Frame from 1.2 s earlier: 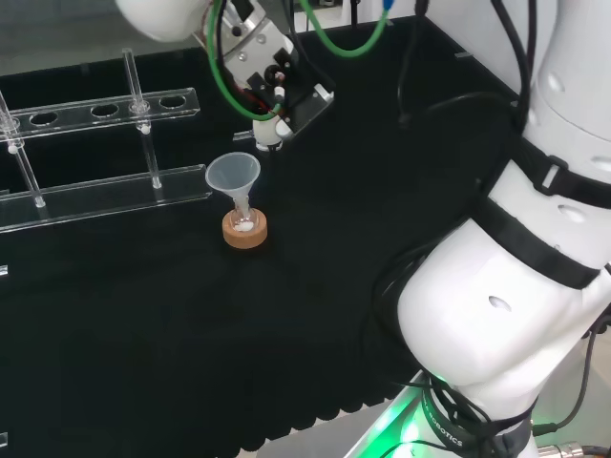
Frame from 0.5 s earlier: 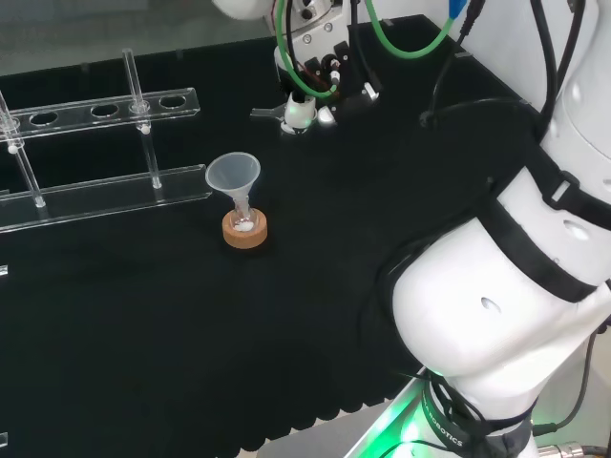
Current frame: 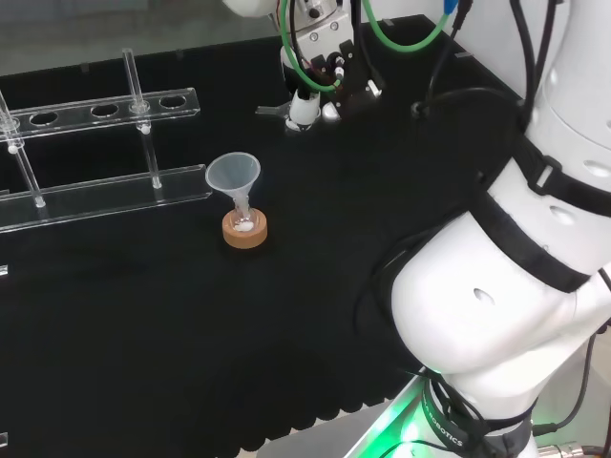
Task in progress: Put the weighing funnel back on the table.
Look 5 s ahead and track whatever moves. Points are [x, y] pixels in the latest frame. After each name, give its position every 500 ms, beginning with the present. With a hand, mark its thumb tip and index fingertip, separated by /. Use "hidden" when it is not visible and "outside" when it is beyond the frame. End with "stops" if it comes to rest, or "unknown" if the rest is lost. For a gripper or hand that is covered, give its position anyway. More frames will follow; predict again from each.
clear glass weighing funnel: [284, 112] [283, 110] [279, 122] [275, 136] [271, 149] [268, 160] [267, 167] [268, 170] stops
five-fingered robot hand: [292, 131]/[289, 105] [291, 129]/[288, 103] [287, 139]/[284, 113] [283, 151]/[278, 126] [278, 162]/[273, 137] [275, 171]/[268, 146] [273, 177]/[265, 151] [273, 180]/[265, 154] [272, 182]/[264, 155] [271, 182]/[263, 152] [271, 177]/[262, 140]

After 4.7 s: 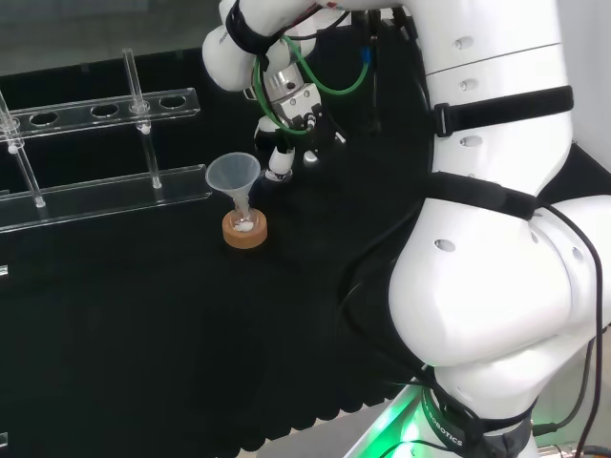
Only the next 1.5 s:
five-fingered robot hand: [271, 182]/[262, 150] [271, 174]/[263, 134] [276, 156]/[269, 109] [282, 140]/[274, 91]

